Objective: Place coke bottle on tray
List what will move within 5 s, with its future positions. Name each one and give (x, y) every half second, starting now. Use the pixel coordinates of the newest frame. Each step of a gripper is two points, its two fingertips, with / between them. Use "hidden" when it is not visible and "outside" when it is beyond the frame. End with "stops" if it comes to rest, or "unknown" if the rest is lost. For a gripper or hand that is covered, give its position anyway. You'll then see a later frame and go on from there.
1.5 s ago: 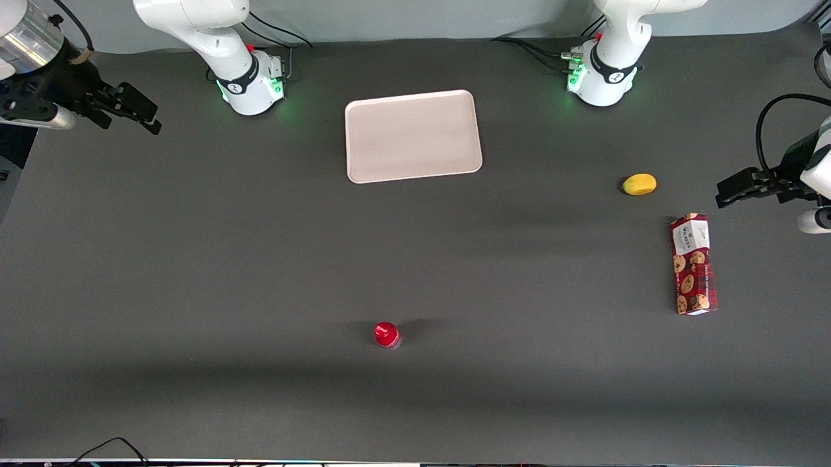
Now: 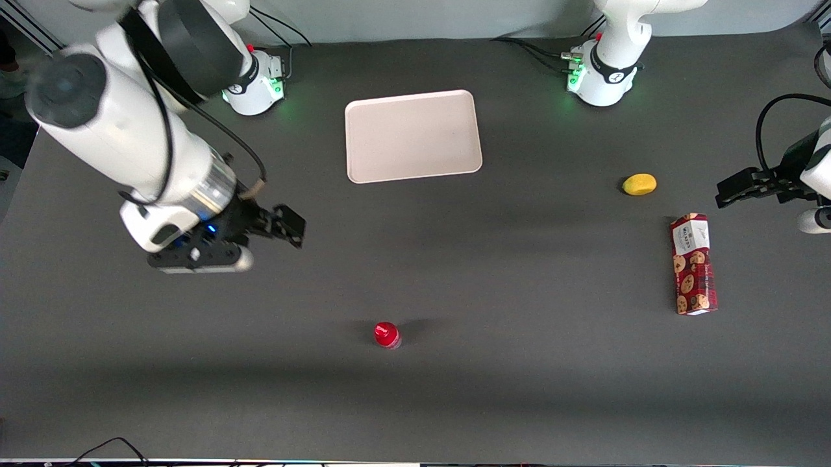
red coke bottle: (387, 335) (387, 335) (387, 335) (387, 334) (382, 325) (378, 316) (366, 259) (359, 135) (359, 106) (361, 115) (366, 128)
gripper: (249, 244)/(298, 243) (326, 298)/(369, 303) (350, 325)/(389, 332) (358, 329)/(393, 336) (370, 335)/(384, 337) (362, 321)/(376, 323) (349, 261)/(366, 263) (335, 116)/(354, 116) (358, 68)/(374, 69) (352, 100)/(366, 101) (358, 114)/(371, 115)

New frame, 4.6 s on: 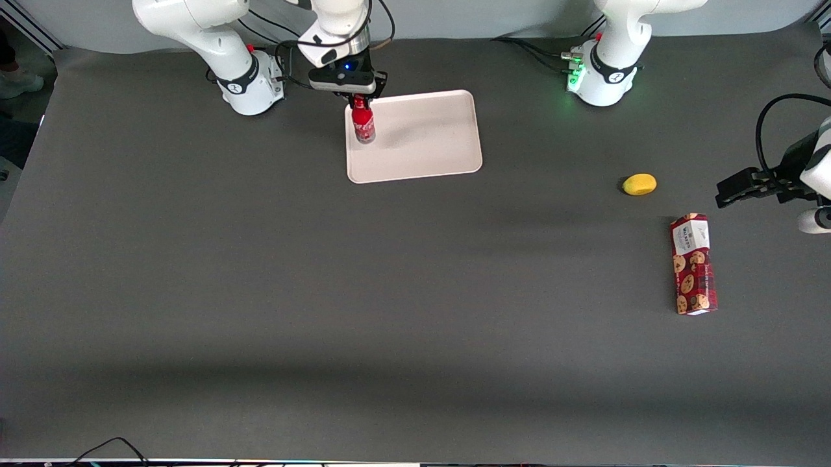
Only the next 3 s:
gripper: (354, 106)/(367, 107) (359, 114)/(371, 115) (356, 116)/(375, 117) (349, 112)/(384, 114) (334, 84)/(375, 89) (232, 88)/(284, 92) (71, 126)/(123, 127)

